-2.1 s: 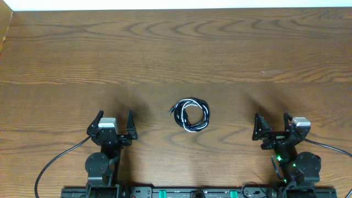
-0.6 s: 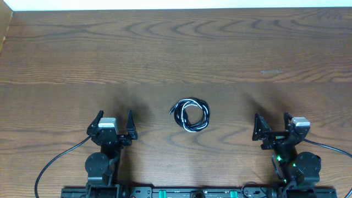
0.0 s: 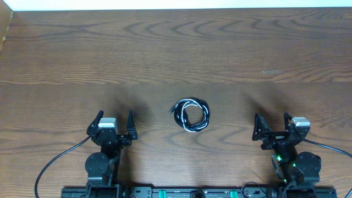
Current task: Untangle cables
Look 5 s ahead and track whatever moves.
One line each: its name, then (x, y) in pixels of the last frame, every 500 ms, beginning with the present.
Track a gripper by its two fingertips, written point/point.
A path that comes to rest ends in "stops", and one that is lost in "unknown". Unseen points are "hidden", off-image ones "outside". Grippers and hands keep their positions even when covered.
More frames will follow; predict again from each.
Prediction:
white cable: (192, 114) (192, 114) (192, 114) (192, 114) (192, 114) (192, 114) (192, 114) (192, 114) (190, 112) (188, 110) (178, 105)
long black cable: (191, 114) (191, 114) (191, 114) (191, 114) (191, 114) (191, 114) (191, 114) (190, 113) (186, 108) (183, 103) (170, 99)
black cable with silver USB plug: (192, 115) (192, 115) (192, 115) (192, 115) (192, 115) (192, 115) (192, 115) (191, 114) (187, 110) (183, 106) (171, 101)
robot's left gripper: (104, 111)/(130, 112) (106, 112)/(131, 111) (124, 114)/(144, 115) (127, 105)/(148, 105) (130, 125)/(152, 123) (142, 122)/(159, 124) (142, 125)/(157, 126) (141, 128)/(157, 128) (145, 128)/(153, 129) (144, 126)/(154, 127) (145, 114)/(164, 121)
robot's right gripper: (258, 114)/(283, 114) (255, 115)/(280, 113) (242, 122)/(263, 112) (229, 114)/(247, 109) (201, 132)/(221, 121) (198, 112)/(220, 106) (198, 109)/(214, 106) (203, 109)/(204, 109) (203, 108)/(203, 108) (194, 81)/(194, 81) (176, 86)/(176, 86)

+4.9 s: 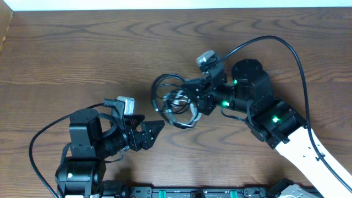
white cable: (182, 108) (166, 103) (177, 122) (207, 111) (189, 115) (186, 115) (189, 110) (187, 106) stops
long black cable: (174, 100) (159, 99) (177, 110) (201, 97) (198, 99) (193, 95) (206, 99) (212, 100) stops
black cable with silver USB plug: (175, 103) (161, 101) (179, 113) (202, 100) (197, 103) (194, 99) (204, 102) (208, 103) stops
robot's left gripper: (145, 116)/(163, 123) (147, 108)/(163, 110) (146, 102)/(158, 101) (165, 93)/(172, 96) (168, 99)/(174, 101) (182, 114)/(192, 119) (179, 110)/(190, 116) (165, 111)/(178, 116) (159, 114)/(173, 118) (158, 118)/(172, 122) (158, 119)/(172, 123)
robot's right gripper: (182, 85)/(182, 85) (171, 95)/(171, 95) (193, 110)/(193, 110) (187, 95)/(187, 95) (212, 86)/(212, 86) (222, 76)/(222, 76) (224, 94)/(254, 93) (202, 111)/(225, 102) (199, 106)/(220, 102) (205, 83)/(219, 84) (214, 92)/(214, 92)

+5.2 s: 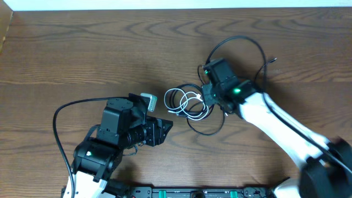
white cable: (188, 104) (181, 101) (182, 104) (183, 106) (182, 107) (180, 107) (176, 106) (160, 102) (151, 130) (152, 137) (155, 131)
long black cable: (211, 98) (210, 80) (228, 89) (222, 94) (217, 98) (215, 101) (216, 106) (213, 101) (184, 128) (177, 134) (178, 124)
black cable with silver USB plug: (207, 102) (205, 93) (215, 102) (213, 105) (211, 108) (209, 110) (210, 115) (205, 110) (191, 132) (188, 137) (190, 127)
robot's left gripper: (158, 120)/(172, 123) (157, 121)/(171, 124) (158, 111)/(176, 118) (187, 98)/(200, 111) (211, 103)/(219, 113) (197, 100)/(205, 105) (198, 105)/(199, 105) (139, 78)/(140, 78) (129, 80)/(131, 81) (134, 82)/(161, 93) (136, 90)/(162, 100)
robot's right gripper: (209, 87)/(209, 87) (239, 50)/(239, 50) (272, 57)/(272, 57) (255, 71)/(255, 71) (248, 80)/(248, 80) (241, 89)/(241, 89) (250, 89)/(250, 89) (313, 95)/(313, 95) (226, 99)/(256, 90) (202, 129)/(214, 116) (197, 110)/(197, 110)

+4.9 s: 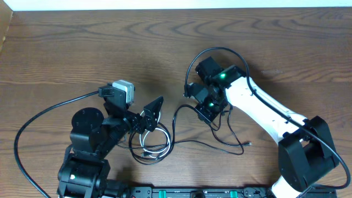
white cable: (155, 136) (156, 114) (162, 88) (163, 89) (161, 90) (161, 89) (160, 88) (159, 88) (167, 95) stops
long black cable: (178, 134) (182, 100) (197, 91) (208, 99) (211, 97) (212, 96) (212, 96) (211, 96) (214, 98) (215, 100) (217, 100)
black cable with silver USB plug: (189, 136) (195, 105) (216, 99) (227, 117) stops
robot's left gripper: (135, 88)/(162, 98) (139, 98)/(162, 104) (141, 98)/(163, 105) (140, 95)/(162, 101) (118, 95)/(143, 94) (121, 96)/(145, 95) (123, 96)/(147, 95) (123, 96)/(147, 95) (123, 99)/(147, 98) (123, 98)/(147, 97) (96, 104)/(121, 96)
robot's right gripper: (200, 117)/(200, 117) (196, 42)/(196, 42) (235, 72)/(240, 70) (194, 98)/(213, 86) (170, 97)/(183, 92) (169, 93)/(181, 90) (171, 89)/(180, 88) (174, 89)/(174, 89) (192, 78)/(192, 78) (217, 78)/(226, 74) (163, 108)/(178, 99)

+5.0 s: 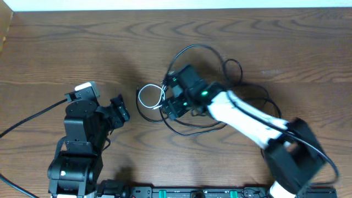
white cable: (167, 96) (167, 96) (168, 96) (169, 96) (169, 97) (172, 91) (181, 88) (188, 99) (200, 102) stops
long black cable: (217, 100) (217, 100) (217, 100) (217, 100) (219, 100) (222, 97) stops
black cable with silver USB plug: (227, 118) (227, 118) (227, 118) (227, 118) (229, 117) (232, 115) (235, 117) (235, 123) stops
robot's left gripper: (96, 105)/(120, 96) (100, 108)/(124, 100) (100, 108)/(124, 101) (101, 110)/(125, 102) (101, 110)/(125, 102) (101, 111)/(126, 103) (101, 113)/(126, 106) (101, 115)/(126, 107) stops
robot's right gripper: (161, 110)/(176, 100) (146, 106)/(161, 97) (159, 99)/(174, 96) (153, 89)/(166, 89) (159, 93)/(159, 93) (170, 83)/(170, 83) (184, 82)/(184, 82) (247, 50)/(247, 50) outside (254, 74)/(277, 80) (212, 106)/(231, 95)

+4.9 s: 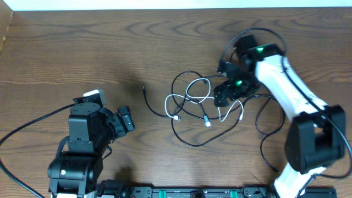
white cable: (202, 102) (202, 102) (202, 102) (202, 102) (201, 102) (195, 104) (213, 95) (297, 57) (329, 71) (348, 98) (350, 108)
robot's right gripper: (216, 104)/(237, 95) (196, 105)/(214, 91) (192, 101)/(210, 90) (197, 102)/(208, 96) (195, 99)/(202, 96) (195, 99)/(195, 99) (209, 68)/(209, 68) (316, 48)/(316, 48) outside outside outside

